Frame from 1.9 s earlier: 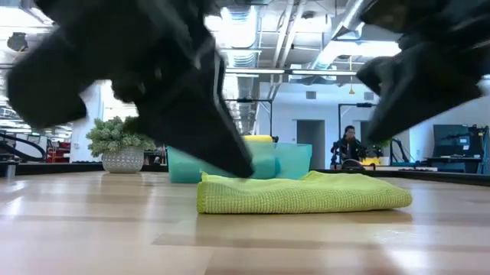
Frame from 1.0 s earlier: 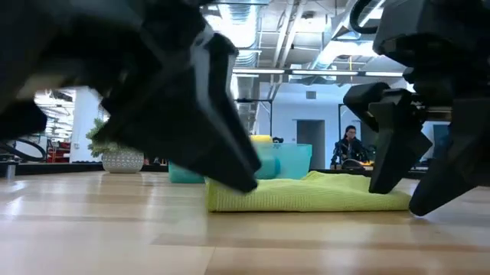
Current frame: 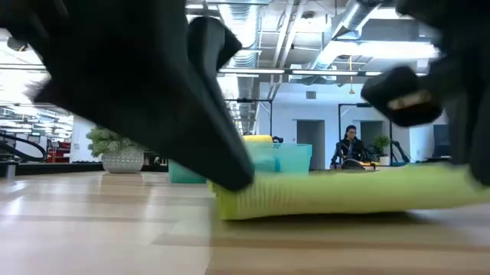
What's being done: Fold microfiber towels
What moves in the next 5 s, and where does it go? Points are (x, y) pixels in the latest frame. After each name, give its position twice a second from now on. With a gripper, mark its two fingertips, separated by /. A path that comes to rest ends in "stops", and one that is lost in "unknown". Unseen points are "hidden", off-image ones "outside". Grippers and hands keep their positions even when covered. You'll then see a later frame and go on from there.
lime green microfiber towel: (348, 193) (357, 181) (364, 172) (367, 172) (369, 172) (374, 174) (369, 175) (364, 178) (367, 182) (372, 185) (377, 187)
robot's left gripper: (240, 193)/(239, 194) (287, 21)/(287, 20) (233, 119)/(233, 119) (236, 100)/(233, 102) (309, 121)/(309, 123) (284, 209)/(284, 209) (294, 207)/(294, 207) (299, 202)/(299, 202) (269, 187)/(269, 187) (296, 202)/(296, 202) (299, 200)/(299, 200)
robot's right gripper: (480, 190)/(474, 190) outside (438, 146)/(434, 146) outside outside outside (472, 132)/(470, 132) (399, 143)/(398, 143) (425, 152)/(423, 152) (406, 152)/(405, 152) (382, 102)/(382, 102)

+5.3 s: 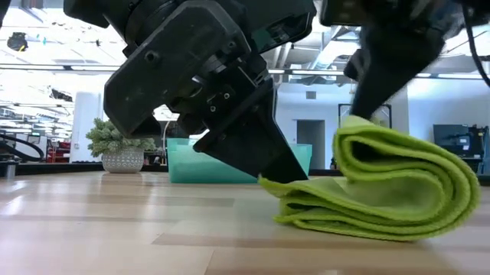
lime green microfiber towel: (380, 188) (383, 193) (391, 196) (405, 195) (410, 210) (411, 210) (412, 209) (413, 201) (426, 171) (395, 161) (377, 154)
robot's left gripper: (306, 195)/(306, 195) (303, 197)/(303, 197) (276, 203)/(276, 203) (261, 209)/(261, 209) (262, 209)/(262, 209) (246, 137)/(246, 137) (292, 188)/(292, 188) (325, 211)/(325, 211) (341, 211)/(341, 211) (333, 215)/(333, 215) (229, 181)/(229, 181)
robot's right gripper: (356, 123)/(355, 123) (340, 154)/(340, 154) (337, 148)/(328, 148) (409, 85)/(354, 94) outside outside outside/(488, 210) outside (472, 86)/(469, 87) (372, 74)/(369, 74) (349, 86)/(346, 86)

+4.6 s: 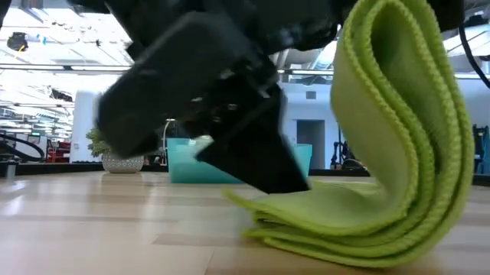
lime green microfiber towel: (387, 160) (374, 153) (361, 145) (367, 172) (366, 183) (361, 183) (360, 183) (360, 183) (367, 184) (394, 175) (419, 165)
robot's left gripper: (312, 212)/(312, 212) (221, 175)/(221, 175) (295, 217)/(295, 217) (330, 219)/(330, 219) (285, 208)/(285, 208) (182, 171)/(182, 171) (175, 151)/(175, 151) (185, 103)/(185, 103) (222, 115)/(222, 115) (237, 125)/(237, 125) (238, 134)/(238, 134)
robot's right gripper: (365, 83)/(362, 83) (350, 86)/(347, 86) (358, 63)/(354, 64) (356, 108)/(352, 108) (375, 140)/(370, 140) (355, 157)/(346, 156) (332, 159)/(304, 156) (348, 90)/(337, 91) (388, 96)/(374, 105) (467, 150)/(447, 155) outside/(481, 104)

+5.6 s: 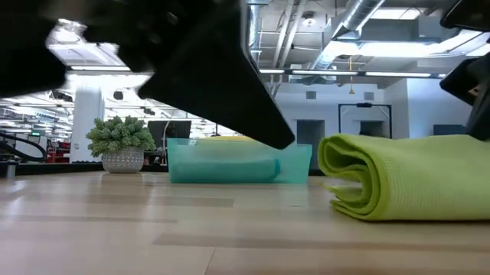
lime green microfiber towel: (425, 178) (436, 168) (445, 169) (451, 173) (455, 176) (467, 170) (469, 177) (465, 181) (461, 183) stops
robot's left gripper: (286, 139)/(286, 139) (326, 168)/(326, 168) (356, 164)/(356, 164) (387, 184)/(387, 184) (378, 199)/(378, 199) (378, 199)/(378, 199) (378, 199)/(378, 199) (378, 198)/(378, 198) (378, 198)/(378, 198) (382, 198)/(382, 198) (443, 101)/(443, 101)
robot's right gripper: (480, 137)/(478, 137) outside outside outside outside outside outside outside (479, 130)/(469, 131) (378, 173)/(378, 172) outside

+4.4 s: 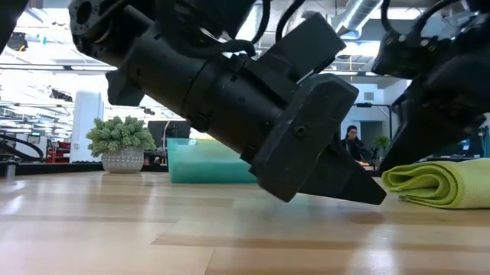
lime green microfiber towel: (459, 184) (459, 184) (462, 187) (462, 189) (458, 190) (439, 189) (385, 186) (346, 184) (341, 184) (342, 180) (308, 159)
robot's left gripper: (381, 198)/(381, 198) (418, 127)/(418, 127) (419, 131)/(419, 131) (430, 192)/(430, 192) (463, 108)/(463, 108) (431, 209)/(431, 209) (328, 223)/(328, 223) (302, 164)/(302, 164) (241, 77)/(241, 77) (140, 107)/(140, 107) outside
robot's right gripper: (386, 171)/(386, 170) (472, 125)/(472, 125) outside outside outside outside (396, 168)/(396, 168) (424, 109)/(413, 112) (378, 191)/(333, 163) (364, 201)/(346, 192) (295, 115)/(293, 115)

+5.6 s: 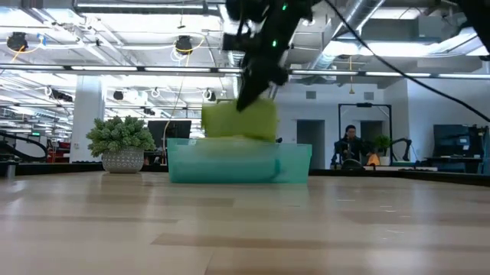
lime green microfiber towel: (240, 123) (241, 139) (245, 135) (243, 141) (244, 141) (244, 141) (251, 151) (251, 151) (253, 152) stops
robot's right gripper: (238, 106)/(238, 106) (239, 128)/(238, 127) (243, 130)/(242, 129) (242, 137)/(238, 136) (250, 101)/(242, 106) (243, 125)/(243, 126) (250, 162)/(249, 162) (231, 111)/(231, 112) (199, 161)/(200, 161) (203, 103)/(203, 103) (215, 151)/(214, 151)

